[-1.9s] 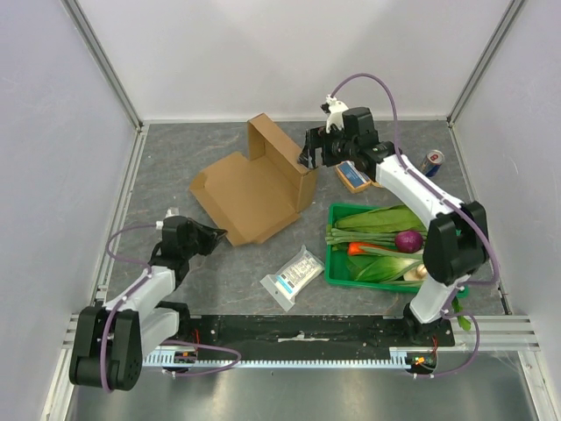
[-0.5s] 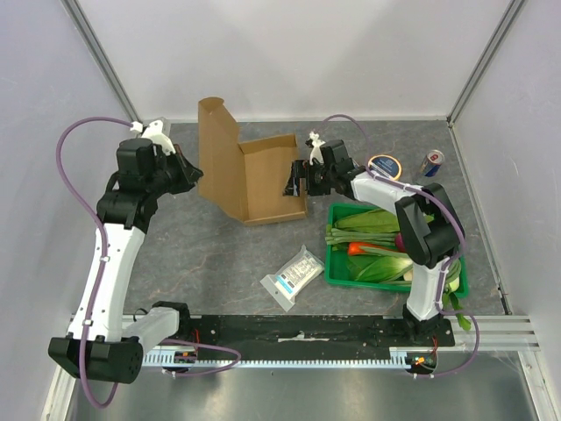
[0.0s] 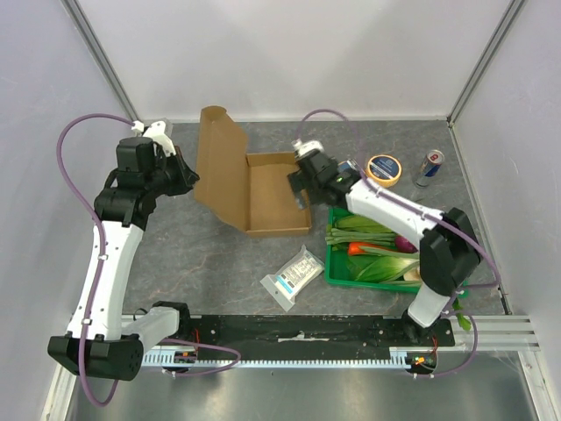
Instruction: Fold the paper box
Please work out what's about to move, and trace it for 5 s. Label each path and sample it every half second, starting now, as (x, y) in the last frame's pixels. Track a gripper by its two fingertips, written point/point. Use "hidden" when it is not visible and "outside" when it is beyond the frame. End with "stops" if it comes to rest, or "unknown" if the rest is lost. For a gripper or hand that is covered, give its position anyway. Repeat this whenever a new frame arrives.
brown cardboard box: (249, 182) (245, 188) (243, 192) (244, 194) (245, 195) (244, 195) (242, 197) (244, 199) (254, 202) (263, 212) (265, 214)
white plastic packet: (294, 276) (294, 276) (294, 276) (294, 276) (294, 276) (294, 279) (282, 253) (266, 213) (272, 227) (275, 234) (275, 234)
robot's left gripper: (197, 176)/(197, 176) (194, 173)/(194, 173) (192, 171)/(192, 171) (195, 173)/(195, 173) (196, 173)/(196, 173) (194, 173)/(194, 173) (192, 176)/(192, 176) (194, 177)/(194, 177) (212, 180)/(212, 180) (224, 191)/(234, 194) (216, 194)/(230, 197)
robot's right gripper: (303, 199)/(330, 189) (286, 266)/(314, 254) (288, 281)/(317, 288) (282, 273)/(308, 287) (280, 274)/(304, 286) (284, 281)/(299, 287) (273, 238)/(289, 237) (256, 214)/(277, 210) (287, 201)/(313, 193) (295, 173)/(308, 156) (281, 158)/(285, 145)

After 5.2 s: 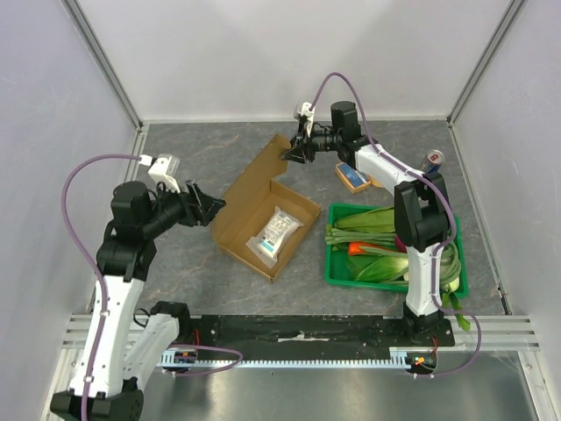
brown cardboard box: (265, 214) (253, 202) (247, 192) (244, 183) (244, 180) (245, 175) (251, 172) (255, 181) (258, 190) (256, 206) (247, 226)
white plastic packet: (275, 234) (264, 233) (256, 227) (249, 219) (250, 216) (253, 212) (258, 208) (260, 211) (262, 218) (257, 222) (244, 236)
robot's left gripper: (206, 198)/(224, 200) (194, 225)/(212, 221) (178, 207)/(203, 199) (179, 186)/(201, 182) (168, 168)/(189, 166) (190, 163)/(190, 163) (206, 154)/(206, 154) (212, 166)/(212, 166) (213, 175)/(213, 175) (214, 187)/(214, 187) (215, 191)/(215, 191)
robot's right gripper: (281, 157)/(282, 152) (282, 156)/(282, 156) (287, 153)/(287, 153) (293, 151)/(293, 151) (294, 147)/(294, 147) (291, 145)/(291, 145) (293, 145)/(293, 145) (302, 158)/(302, 158) (301, 167)/(301, 167) (299, 195)/(312, 194) (305, 204)/(330, 194)

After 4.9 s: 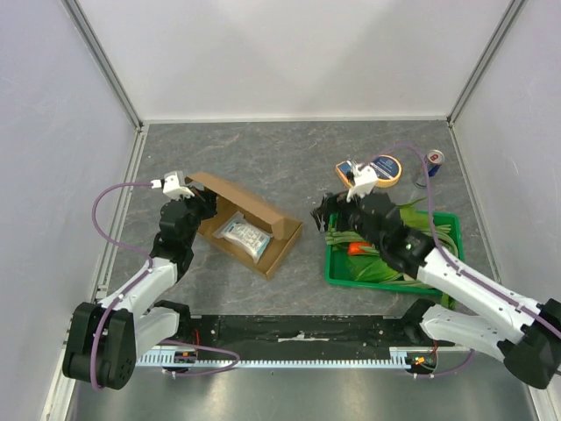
brown cardboard box: (247, 225) (246, 227) (245, 228) (248, 227) (252, 229) (253, 233) (250, 234) (248, 229) (252, 224) (263, 224) (269, 225)
robot's left gripper: (215, 190)/(215, 190) (214, 194)/(214, 194) (203, 211)/(213, 206) (176, 217)/(184, 213) (231, 216)/(235, 215) (231, 230)/(235, 228) (217, 199)/(230, 193) (199, 210)/(212, 199) (193, 228)/(210, 216) (202, 229)/(216, 217) (213, 234)/(225, 221)
robot's right gripper: (312, 210)/(338, 202) (246, 230)/(259, 201) (243, 234)/(250, 218) (249, 244)/(255, 228) (261, 267)/(272, 243) (283, 239)/(291, 234) (292, 230)/(307, 226) (293, 220)/(299, 219) (294, 203)/(300, 202) (301, 196)/(302, 196) (305, 191)/(305, 191)

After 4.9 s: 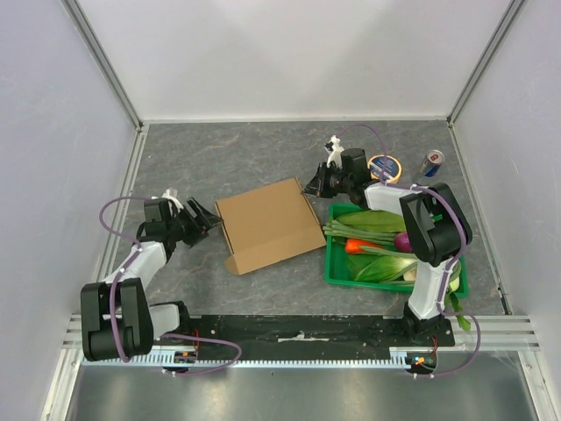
brown cardboard box: (269, 225) (270, 225) (271, 225) (272, 223) (267, 217) (265, 215) (266, 214) (261, 212) (260, 207) (261, 202) (264, 200)
robot's left gripper: (208, 233)/(221, 220) (221, 237)/(231, 224) (233, 245)/(242, 232) (241, 240)/(246, 231) (234, 232)/(238, 220) (230, 233)/(233, 219) (230, 235)/(231, 220) (220, 227)/(227, 210) (173, 217)/(194, 205) (185, 196)/(203, 192) (192, 187)/(211, 190)
robot's right gripper: (305, 192)/(305, 192) (305, 191)/(305, 191) (305, 190)/(305, 190) (306, 188)/(307, 188) (300, 201)/(322, 192) (273, 256)/(282, 226) (266, 242)/(271, 217) (266, 238)/(269, 220) (256, 226)/(258, 205) (257, 215)/(258, 194) (261, 218)/(262, 197)

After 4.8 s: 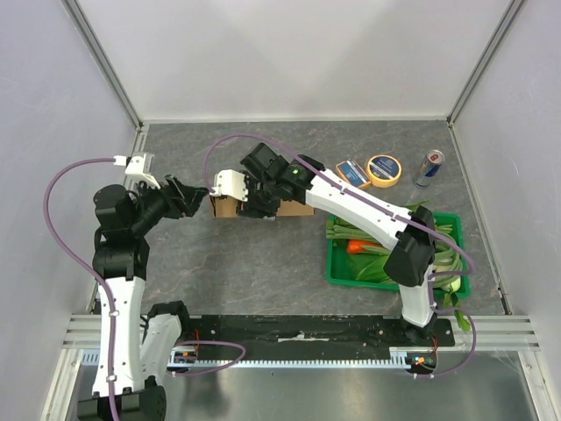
robot's left gripper: (187, 187)/(206, 188) (200, 189)/(214, 193) (211, 196)/(211, 197) (215, 192)/(215, 192) (213, 180)/(213, 180) (214, 175)/(214, 175) (215, 174)/(215, 174) (218, 174)/(219, 174) (220, 185)/(226, 182) (219, 183)/(223, 181) (221, 180)/(221, 180)
robot's right gripper: (259, 215)/(261, 195) (261, 218)/(262, 197) (256, 218)/(259, 192) (253, 210)/(259, 181) (247, 198)/(255, 171) (246, 194)/(255, 168) (246, 192)/(255, 166) (252, 193)/(258, 165) stops

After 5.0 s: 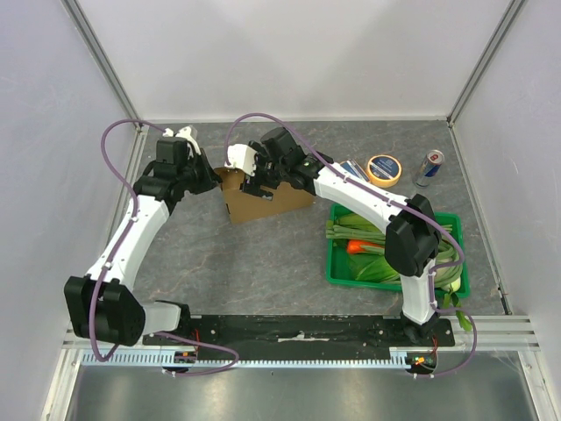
robot's right gripper: (254, 190)/(259, 164) (255, 189)/(259, 163) (254, 189)/(258, 163) (253, 190)/(257, 164) (249, 188)/(258, 162) (305, 169)/(330, 152) (317, 176)/(334, 164) (316, 163)/(316, 163) (309, 159)/(309, 159) (309, 165)/(309, 165) (310, 169)/(310, 169)

